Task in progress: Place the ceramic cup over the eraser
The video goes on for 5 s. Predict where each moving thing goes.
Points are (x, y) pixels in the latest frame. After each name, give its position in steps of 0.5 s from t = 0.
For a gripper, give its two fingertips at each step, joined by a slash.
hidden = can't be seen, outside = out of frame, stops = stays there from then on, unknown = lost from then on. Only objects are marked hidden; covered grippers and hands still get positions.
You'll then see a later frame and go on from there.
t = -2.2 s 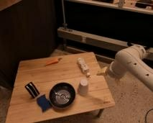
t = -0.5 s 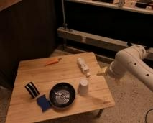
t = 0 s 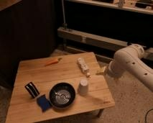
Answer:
white ceramic cup: (83, 88) (83, 88) (83, 88) (83, 88) (83, 88) (83, 88) (83, 88) (83, 88) (83, 88) (84, 87) (84, 77)
robot's right gripper: (114, 82)/(96, 74) (98, 79)/(81, 73) (92, 83)/(75, 78) (93, 87)/(76, 83) (91, 88)/(75, 84) (89, 87)/(73, 84) (90, 86)/(73, 83) (86, 86)/(77, 85) (82, 86)/(81, 86) (83, 83)/(81, 83) (82, 72)/(81, 72)

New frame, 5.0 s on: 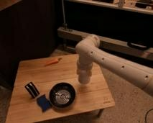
white ceramic cup: (84, 77) (77, 73) (77, 73) (75, 72) (63, 66) (51, 62) (42, 62) (34, 64) (29, 68) (31, 75) (26, 78)
robot's right gripper: (82, 72)/(81, 72) (77, 70)/(76, 70) (77, 70)/(76, 70) (75, 70)/(74, 70) (62, 63)/(61, 63) (50, 58)/(49, 58) (39, 60)/(37, 60) (30, 60)/(28, 61) (26, 66)/(25, 66) (28, 73)/(27, 74) (24, 76)/(23, 77)

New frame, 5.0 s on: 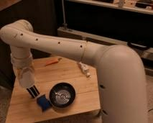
white ceramic cup: (26, 78) (26, 80) (25, 81) (25, 81) (25, 80) (25, 78) (24, 78) (28, 81) (27, 83) (26, 83) (27, 85)
robot's right gripper: (24, 76)/(23, 77) (21, 79)/(20, 80) (22, 79)/(20, 79) (21, 79)/(20, 80) (22, 79)/(21, 80) (24, 76)/(23, 76) (22, 76)/(20, 76) (26, 79)/(25, 80) (26, 81)/(25, 81) (22, 81)/(21, 82) (24, 83)/(23, 83)

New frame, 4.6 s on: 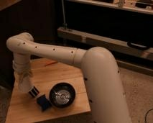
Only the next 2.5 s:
white ceramic cup: (25, 83) (28, 86) (29, 85) (30, 87) (31, 88) (33, 89)
robot's right gripper: (22, 81)/(21, 82) (24, 83)/(23, 84) (25, 83)/(24, 84) (28, 82)/(23, 85) (36, 80)/(20, 90) (38, 79)/(20, 90)

